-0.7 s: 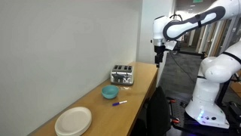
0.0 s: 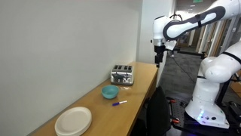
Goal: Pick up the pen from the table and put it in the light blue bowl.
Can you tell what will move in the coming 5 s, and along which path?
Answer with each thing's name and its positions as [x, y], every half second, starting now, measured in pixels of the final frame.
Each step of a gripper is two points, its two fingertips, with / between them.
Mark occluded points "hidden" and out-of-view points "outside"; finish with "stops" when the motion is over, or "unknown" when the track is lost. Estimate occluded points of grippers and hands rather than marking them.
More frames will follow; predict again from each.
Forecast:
gripper: [160, 63]/[158, 67] [154, 63]/[152, 68] [137, 72]/[138, 78] [124, 84]/[128, 89] [118, 89]/[122, 94] [119, 94]/[123, 99] [118, 96]/[122, 102] [119, 96]/[123, 102] [120, 99]/[123, 104] [120, 102]/[122, 105] [120, 103]/[121, 104]

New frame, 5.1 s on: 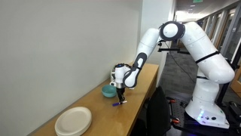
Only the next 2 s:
white pen with blue cap: [120, 103] [118, 92] [117, 82] [114, 79] [111, 83]
gripper: [120, 103]/[121, 104] [118, 96]/[119, 97] [118, 80]/[118, 81] [115, 79]/[115, 80] [111, 83]/[112, 84]

